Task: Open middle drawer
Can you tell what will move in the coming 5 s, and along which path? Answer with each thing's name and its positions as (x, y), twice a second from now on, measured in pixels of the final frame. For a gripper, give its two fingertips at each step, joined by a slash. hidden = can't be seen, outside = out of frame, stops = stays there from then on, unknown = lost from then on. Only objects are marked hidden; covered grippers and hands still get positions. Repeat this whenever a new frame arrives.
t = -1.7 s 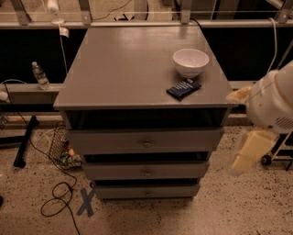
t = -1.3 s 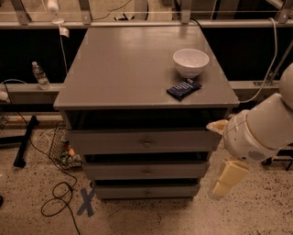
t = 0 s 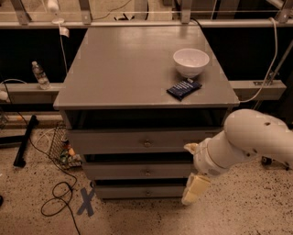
robot gripper: (185, 147)/(185, 203) (180, 154)/(176, 204) (180, 157)/(176, 205) (181, 161)/(175, 206) (180, 161)/(173, 203) (178, 159)/(170, 200) (175, 156)/(168, 194) (174, 154)/(167, 190) (174, 154)/(168, 190) (173, 154)/(168, 189) (172, 154)/(167, 188)

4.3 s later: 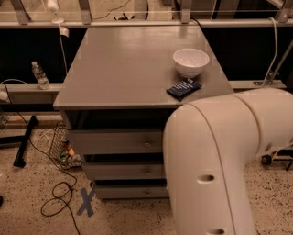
gray drawer with round knob: (146, 168) (146, 168) (146, 168) (146, 168) (146, 169) (146, 170) (146, 172) (146, 174) (146, 174) (146, 176) (146, 179)
robot gripper: (174, 154)/(168, 189) (172, 154)/(168, 188) (172, 155)/(166, 187) (169, 161)/(166, 176) (169, 163)/(166, 175) (168, 164)/(166, 177) (168, 165)/(166, 179) (168, 167)/(166, 182) (168, 168)/(166, 183) (168, 171)/(166, 186) (169, 177)/(167, 192)

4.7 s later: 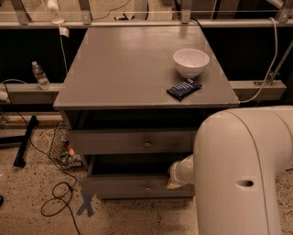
gray drawer with round knob: (146, 177) (146, 180) (146, 182) stops
robot gripper: (168, 173)/(167, 187) (169, 179)/(168, 194) (170, 182)/(168, 198) (170, 184)/(169, 200) stops

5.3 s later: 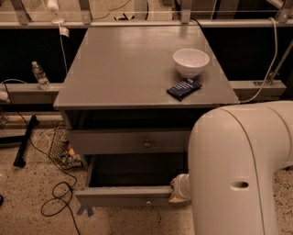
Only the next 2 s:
robot gripper: (170, 185)/(169, 201) (171, 184)/(169, 201) (172, 178)/(171, 206) (174, 170)/(174, 211) (175, 167)/(175, 212)

